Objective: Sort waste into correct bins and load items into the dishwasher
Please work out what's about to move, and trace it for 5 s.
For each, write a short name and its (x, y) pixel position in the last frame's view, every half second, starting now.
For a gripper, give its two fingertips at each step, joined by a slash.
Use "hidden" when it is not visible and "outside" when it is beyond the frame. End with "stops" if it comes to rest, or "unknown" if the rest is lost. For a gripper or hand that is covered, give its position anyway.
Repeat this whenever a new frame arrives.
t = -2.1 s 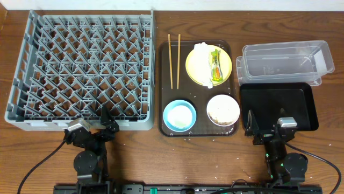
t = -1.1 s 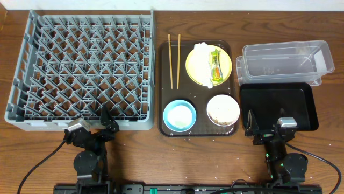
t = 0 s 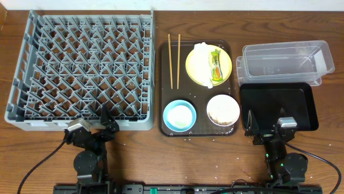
white crumpled napkin: (203, 64) (203, 64) (203, 64) (203, 64) (203, 64) (203, 64) (223, 59) (242, 53) (262, 48) (271, 58) (278, 66)
robot's left gripper: (80, 116)/(104, 107) (80, 116)/(104, 107) (92, 104)/(119, 104) (94, 91)/(121, 90) (102, 89)/(127, 86) stops
robot's right gripper: (251, 111)/(280, 109) (251, 111)/(280, 109) (247, 110)/(275, 102) (244, 73)/(270, 67) (230, 49)/(251, 51) (194, 70)/(210, 67) (196, 70)/(206, 69) (209, 68)/(209, 68) (266, 52)/(266, 52) (248, 38)/(267, 49) (200, 55)/(219, 53)

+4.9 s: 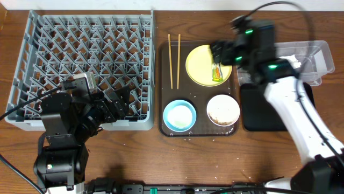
green and yellow snack wrapper: (216, 65) hidden (215, 67) (240, 67) (265, 67) hidden (267, 66) stops
white cup: (180, 115) (180, 115) (180, 115) (180, 115) (180, 115) (180, 115) (180, 115) (178, 108) (177, 101) (175, 94) (170, 99)
robot's left gripper: (103, 89)/(128, 86) (103, 89)/(128, 86) (103, 89)/(128, 86) (103, 89)/(128, 86) (103, 89)/(128, 86) (103, 89)/(128, 86) (103, 89)/(128, 86) (103, 90)/(128, 86) (133, 75)/(148, 81) (157, 90)/(164, 99) (166, 97)/(169, 105)
robot's right gripper: (207, 49)/(225, 49) (206, 64)/(221, 62) (213, 68)/(213, 68) (260, 46)/(260, 46) (263, 43)/(279, 58) (215, 80)/(230, 81) (183, 111)/(194, 106) (189, 109)/(189, 109) (194, 71)/(194, 71) (179, 85)/(179, 85) (172, 90)/(172, 88)

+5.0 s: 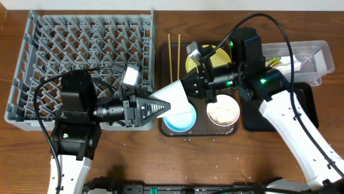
white cup: (170, 99) (171, 97) (107, 93) (88, 101) (82, 107) (84, 108) (88, 109) (89, 109) hidden hidden hidden
robot's left gripper: (166, 97)/(169, 105) (161, 97)/(167, 101) (96, 103)/(113, 96) (74, 103)/(90, 94) (72, 111)/(85, 100) (71, 112)/(89, 98) (77, 108)/(93, 96) (78, 114)/(95, 103) (98, 100)/(123, 97) (95, 101)/(125, 98) (96, 100)/(125, 94)
robot's right gripper: (172, 90)/(172, 88) (181, 83)/(186, 66) (187, 86)/(202, 77) (179, 93)/(196, 82) (181, 94)/(198, 83) (181, 94)/(198, 83) (181, 94)/(199, 84) (182, 93)/(202, 82) (198, 99)/(214, 96) (206, 109)/(213, 108) (209, 114)/(209, 114)

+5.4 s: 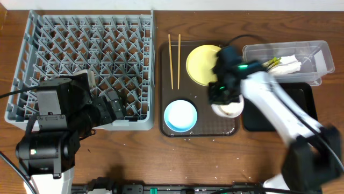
white bowl: (227, 102) (263, 98) (262, 98) (261, 96) (266, 92) (266, 90) (265, 91) (265, 93) (251, 96) (232, 101) hidden
rice food scraps: (228, 105) (267, 103) (267, 108) (267, 113) (268, 112) (267, 112) (267, 112) (268, 112) (268, 112) (268, 111) (269, 108)
robot's right gripper: (215, 99)/(215, 99) (253, 91)/(253, 91) (258, 92)/(258, 92) (261, 90)/(261, 90) (265, 87)/(265, 87) (266, 85)/(266, 85) (265, 85)/(265, 85) (266, 84)/(266, 84) (262, 87)/(262, 87) (213, 109)/(213, 109) (210, 112)/(210, 112)

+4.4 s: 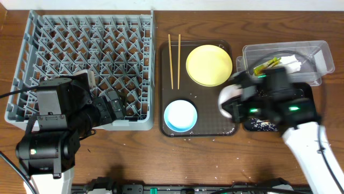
white bowl: (232, 101) hidden (223, 110) stops
robot's left gripper: (96, 100)/(125, 94) (101, 100)/(130, 95) (103, 100)/(132, 96) (103, 100)/(132, 96) (103, 100)/(132, 96) (103, 100)/(132, 96) (103, 100)/(132, 96) (103, 100)/(132, 96) (113, 95)/(141, 93) (165, 74)/(185, 80) (166, 64)/(189, 70)
robot's right gripper: (222, 106)/(222, 106) (210, 113)/(210, 113) (209, 114)/(209, 114) (204, 115)/(213, 113) (196, 94)/(206, 92) (198, 99)/(208, 96) (196, 100)/(211, 97) (195, 101)/(211, 98) (195, 101)/(212, 98) (217, 94)/(238, 97) (219, 100)/(243, 103)

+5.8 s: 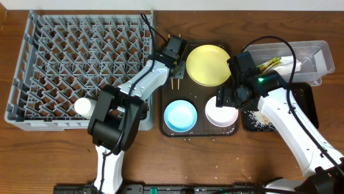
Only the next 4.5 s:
wooden chopstick: (170, 61) (170, 61) (171, 62) (169, 61) (152, 52) (143, 69) (142, 77) (142, 81) (142, 85) (142, 85)
robot's left gripper: (168, 66)/(178, 68) (169, 65)/(175, 66) (169, 67)/(174, 68) (170, 69)/(171, 70) (153, 58)/(154, 58) (141, 76)/(142, 76) (140, 76)/(145, 76) (163, 67)/(170, 68) (175, 65)/(183, 66) (177, 71)/(180, 72)
robot's right gripper: (219, 100)/(243, 103) (214, 104)/(237, 105) stops

